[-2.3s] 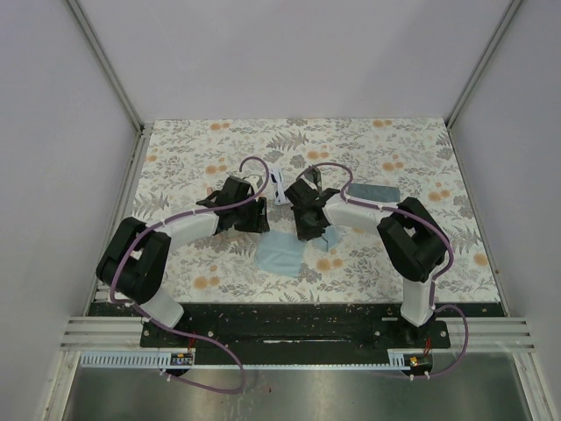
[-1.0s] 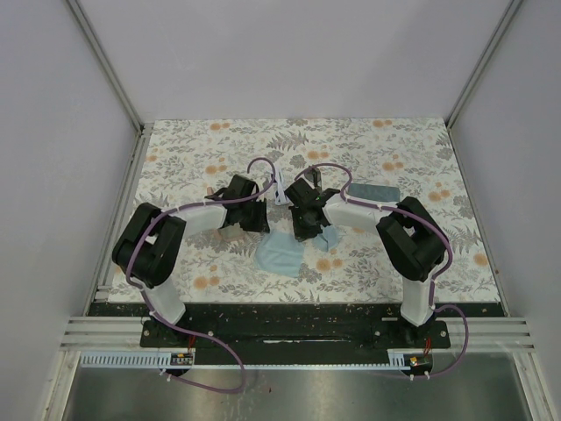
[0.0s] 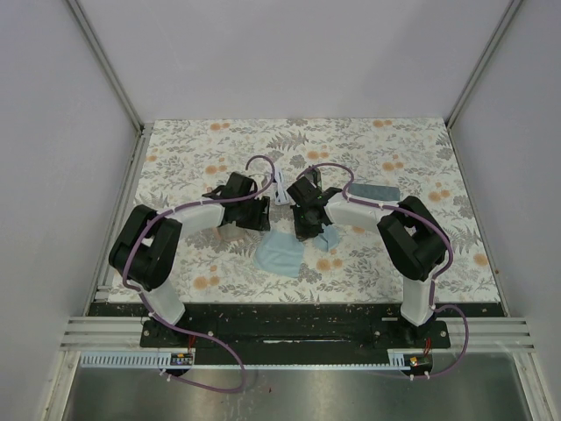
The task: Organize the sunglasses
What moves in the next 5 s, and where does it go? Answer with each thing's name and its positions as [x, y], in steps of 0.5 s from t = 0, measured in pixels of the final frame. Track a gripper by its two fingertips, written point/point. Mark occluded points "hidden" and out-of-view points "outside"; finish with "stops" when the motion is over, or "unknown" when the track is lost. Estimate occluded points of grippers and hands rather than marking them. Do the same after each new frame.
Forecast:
robot's left gripper: [257, 226]/[269, 228] [264, 227]/[273, 230] [263, 227]/[268, 228] [264, 227]/[271, 230] [265, 229]/[269, 231] [268, 230]/[268, 230] [272, 232]/[272, 232] [274, 221]/[274, 221] [265, 228]/[280, 233] [269, 223]/[279, 227] [271, 223]/[280, 226]
robot's right gripper: [301, 239]/[301, 239] [301, 239]/[301, 239] [301, 239]/[301, 239] [302, 240]/[302, 240] [302, 241]/[302, 241] [303, 241]/[303, 241] [305, 237]/[305, 237] [310, 231]/[310, 231] stops

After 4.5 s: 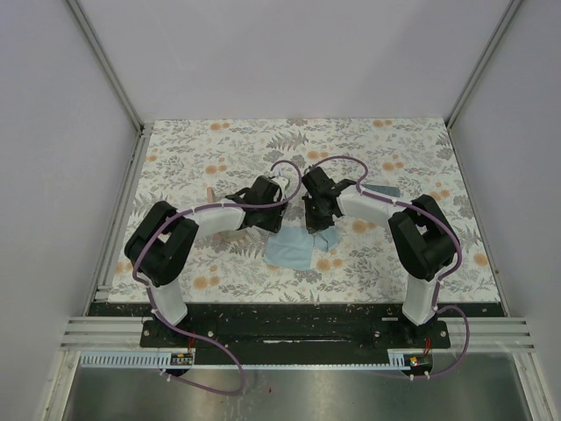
light blue cleaning cloth: [290, 248] [290, 248] [290, 248] [290, 248] [291, 247] [294, 244] [296, 240] [296, 238] [296, 238] stops
robot's left gripper: [269, 223]/[279, 227] [271, 223]/[280, 226] [273, 225]/[280, 227] [278, 226]/[279, 227] [279, 227]/[279, 227] [276, 226]/[276, 226] [279, 221]/[279, 221] [281, 214]/[281, 214] [277, 222]/[277, 222] [278, 223]/[278, 223] [279, 229]/[279, 229]

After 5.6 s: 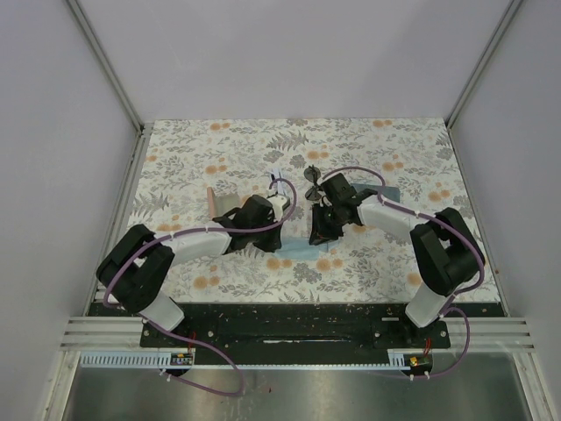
crumpled light blue cloth: [325, 234] [325, 234] [326, 234] [332, 230] [339, 228] [345, 225] stops
open pink glasses case: [226, 216] [226, 216] [226, 216] [226, 216] [226, 216] [226, 216] [226, 216] [226, 216] [226, 216] [231, 217] [246, 222]
robot's left gripper: [280, 245]/[280, 245] [277, 246]/[281, 248] [273, 234]/[280, 237] [271, 236]/[278, 239] [274, 231]/[281, 233] [274, 233]/[280, 235] [273, 232]/[279, 234] [244, 211]/[254, 211] [232, 210]/[240, 209] [243, 210]/[243, 210] [263, 225]/[264, 225]
robot's right gripper: [310, 242]/[315, 243] [309, 248]/[317, 249] [310, 235]/[317, 236] [329, 236]/[331, 236] [341, 224]/[347, 226] [318, 234]/[325, 234] [314, 239]/[320, 238] [314, 241]/[314, 241] [314, 241]/[314, 241] stops

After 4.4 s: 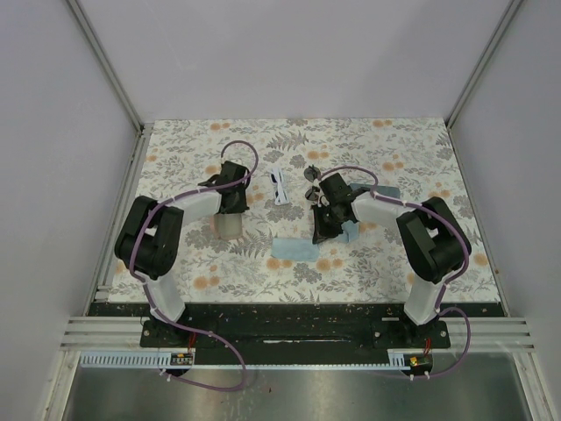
open pink glasses case: [226, 215] [244, 222] [250, 224] stops
robot's left gripper: [241, 209]/[241, 209] [261, 223]/[262, 223] [264, 225]/[273, 229] [275, 231]/[282, 235] [272, 227]/[275, 228] [266, 221]/[277, 226] [276, 219]/[285, 224] [280, 232]/[287, 236] [283, 236]/[285, 237] stops

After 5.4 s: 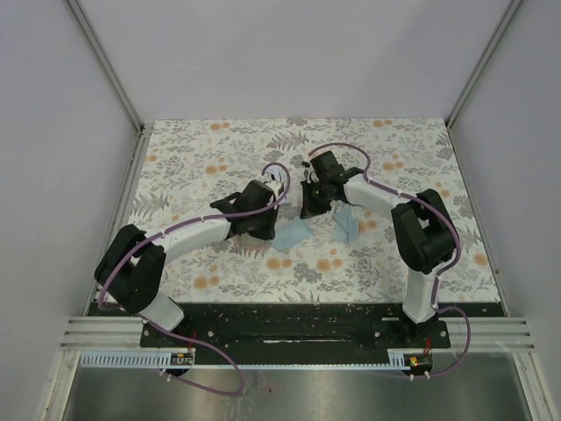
light blue cleaning cloth: [292, 234] [284, 225] [286, 227] [286, 227] [286, 227] [286, 227] [286, 227] [286, 227] [286, 227] [285, 225] [272, 227]
robot's left gripper: [274, 236]/[274, 236] [261, 236]/[263, 236] [270, 224]/[276, 225] [272, 222]/[279, 224] [270, 232]/[273, 233] [269, 229]/[274, 230] [269, 230]/[273, 231] [268, 231]/[273, 232] [270, 234]/[270, 234] [270, 231]/[270, 231] [256, 239]/[256, 239]
robot's right gripper: [302, 217]/[302, 217] [289, 206]/[289, 206] [300, 213]/[300, 213] [301, 212]/[301, 212] [301, 212]/[301, 212] [301, 212]/[301, 212] [301, 212]/[301, 212] [301, 212]/[301, 212] [301, 212]/[301, 212] [297, 210]/[297, 210] [279, 206]/[279, 206]

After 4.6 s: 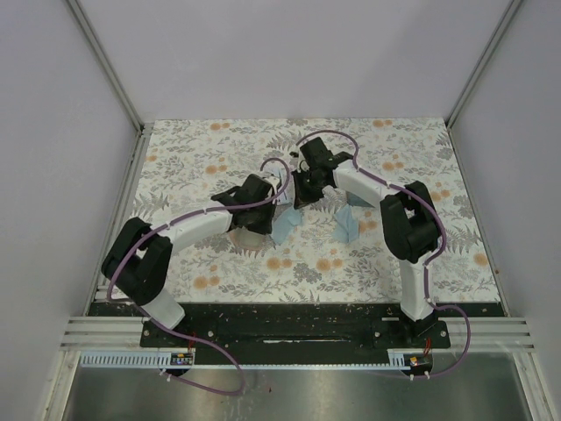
light blue cleaning cloth: [285, 225] [270, 227] [264, 226] [260, 227] [258, 227] stops
robot's left gripper: [270, 231]/[270, 231] [254, 238]/[254, 238] [252, 237]/[252, 237] [247, 240]/[247, 240] [244, 241]/[244, 241] [244, 242]/[244, 242] [243, 244]/[251, 244] [249, 244]/[257, 245] [242, 217]/[252, 217] [213, 208]/[228, 203] [214, 208]/[229, 204]
robot's right gripper: [296, 208]/[296, 208] [277, 207]/[277, 207] [266, 204]/[266, 204] [260, 207]/[260, 207] [258, 208]/[258, 208] [255, 206]/[255, 206] [257, 209]/[262, 207] [263, 194]/[271, 192] [274, 170]/[285, 168] [277, 181]/[287, 180] [277, 186]/[283, 185]

